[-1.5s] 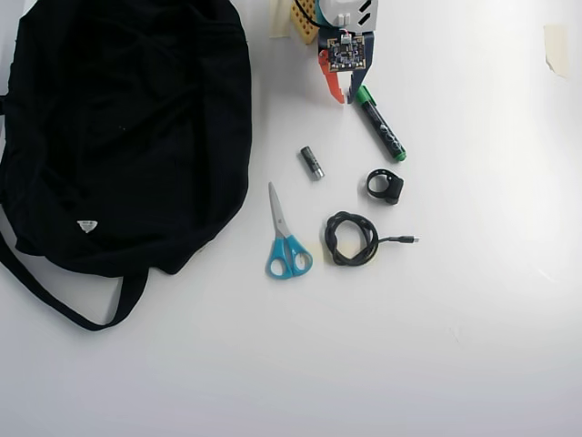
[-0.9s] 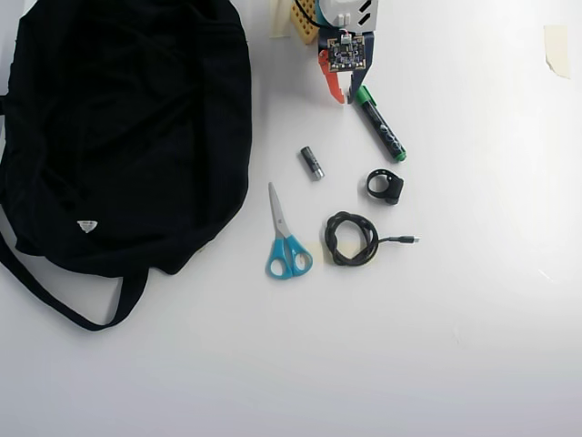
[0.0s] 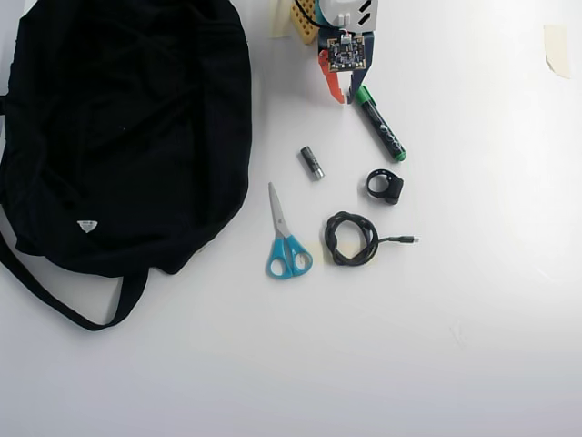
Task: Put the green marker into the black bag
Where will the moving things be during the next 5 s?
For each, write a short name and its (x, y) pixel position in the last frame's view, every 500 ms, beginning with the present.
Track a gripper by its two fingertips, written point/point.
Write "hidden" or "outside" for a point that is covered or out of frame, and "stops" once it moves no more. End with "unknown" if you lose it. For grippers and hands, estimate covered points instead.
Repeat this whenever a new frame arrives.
gripper: (343, 108)/(343, 108) (343, 108)/(343, 108) (347, 120)/(347, 120) (361, 144)/(361, 144) (374, 168)/(374, 168) (369, 211)/(369, 211) (356, 243)/(357, 243) (357, 245)/(357, 245) (367, 233)/(367, 233) (374, 181)/(374, 181) (420, 136)/(420, 136)

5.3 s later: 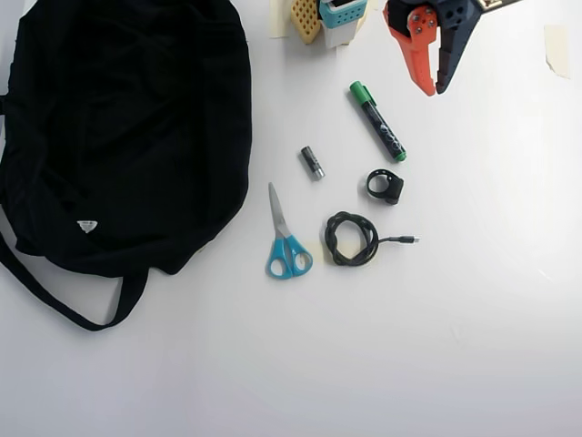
green marker: (378, 121) (378, 121) (378, 121) (378, 121) (378, 121) (378, 121) (378, 121) (380, 121) (381, 121) (380, 125) (379, 145)
gripper: (419, 118)/(419, 118) (395, 114)/(395, 114) (381, 122)/(391, 111) (392, 123)/(403, 109) (392, 130)/(403, 116) (387, 127)/(399, 113) (387, 129)/(398, 116) (384, 128)/(388, 124) (382, 129)/(386, 125) (385, 132)/(388, 128) (387, 149)/(391, 145)

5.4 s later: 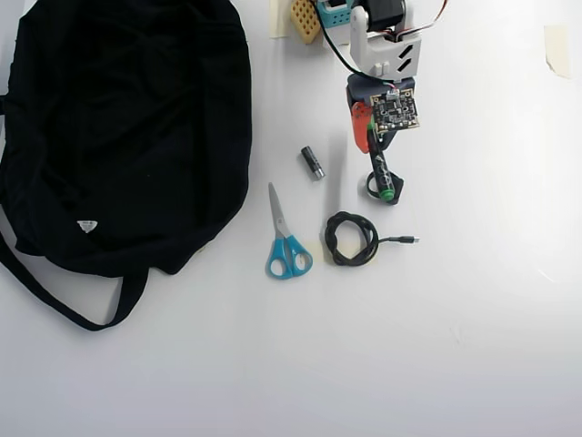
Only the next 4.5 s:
green marker: (378, 160) (337, 169) (275, 154) (178, 103) (105, 59) (122, 70) (138, 81) stops
gripper: (378, 161)/(382, 158) (348, 176)/(353, 174) (293, 166)/(300, 165) (182, 106)/(188, 109) (149, 92)/(154, 97) (295, 103)/(295, 103) (341, 109)/(341, 109) (337, 110)/(337, 110) stops

